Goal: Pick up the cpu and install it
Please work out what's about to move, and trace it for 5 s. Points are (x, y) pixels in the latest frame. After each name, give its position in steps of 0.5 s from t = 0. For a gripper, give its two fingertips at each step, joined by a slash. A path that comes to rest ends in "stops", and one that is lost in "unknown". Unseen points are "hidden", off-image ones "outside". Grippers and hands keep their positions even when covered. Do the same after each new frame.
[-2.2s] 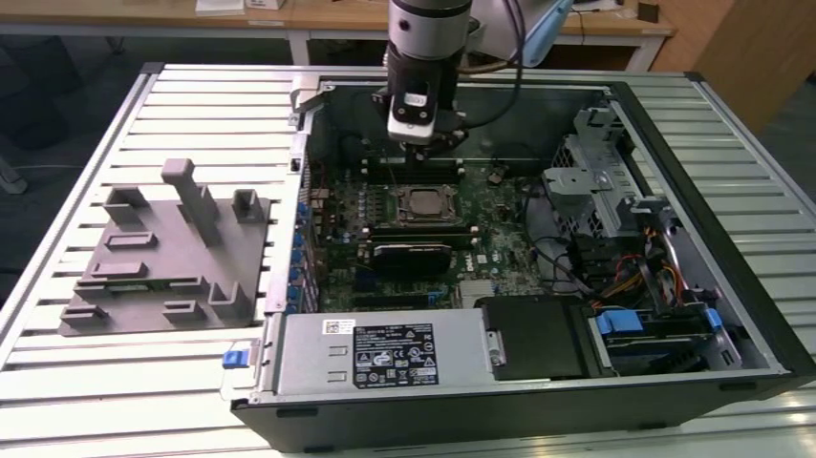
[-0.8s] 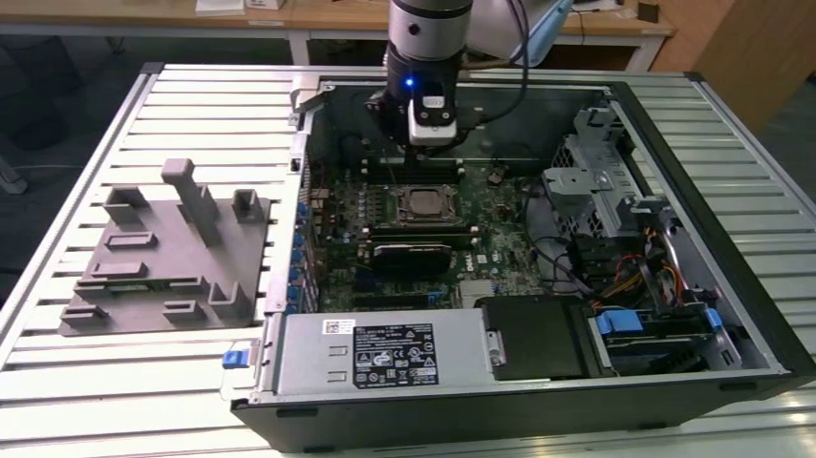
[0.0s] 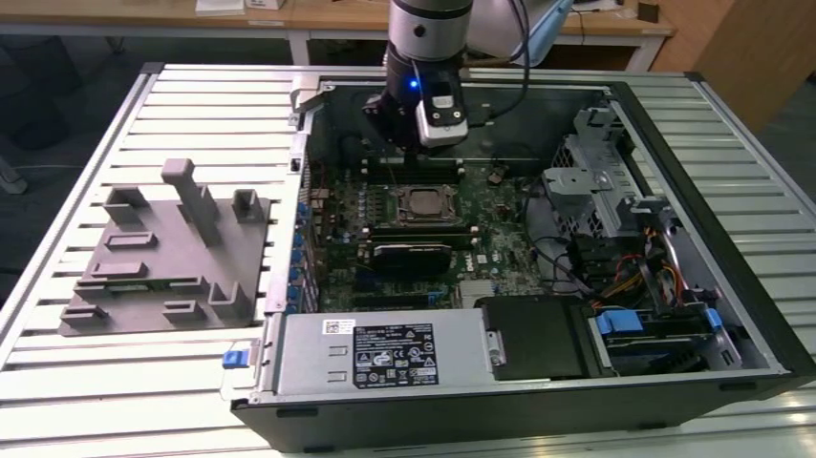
gripper: (410, 174)/(409, 174) (406, 174)/(405, 174) (402, 175)/(401, 174) (402, 175)/(401, 175) (403, 176)/(402, 176) (409, 176)/(408, 176) (408, 176)/(407, 176) (406, 177)/(405, 177) (397, 177)/(396, 177) (393, 177)/(392, 177) (388, 176)/(387, 176)

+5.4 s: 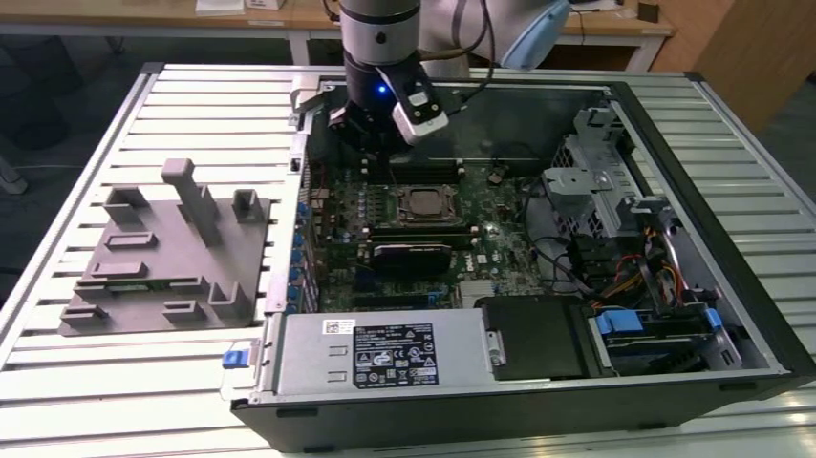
metal CPU socket lever: (391, 173) (391, 173) (391, 173) (391, 173) (391, 173) (395, 172) (402, 171) (414, 175) stops
gripper: (383, 176)/(382, 176) (381, 174)/(380, 174) (380, 170)/(379, 170) (378, 165)/(377, 165) (377, 162)/(376, 162) (384, 162)/(383, 162) (396, 162)/(395, 162) stops

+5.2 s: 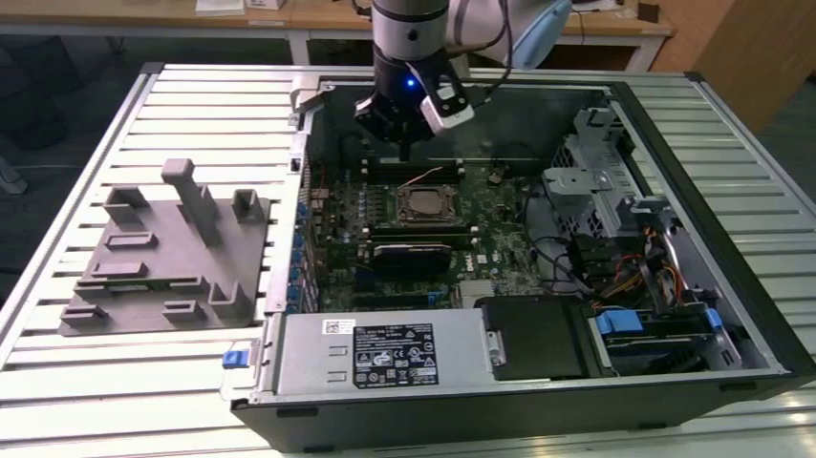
gripper: (404, 163)/(403, 163) (408, 164)/(408, 164) (411, 165)/(410, 165) (413, 167)/(412, 167) (416, 169)/(415, 169) (419, 170)/(418, 170) (421, 172)/(420, 172) (423, 173)/(422, 173) stops

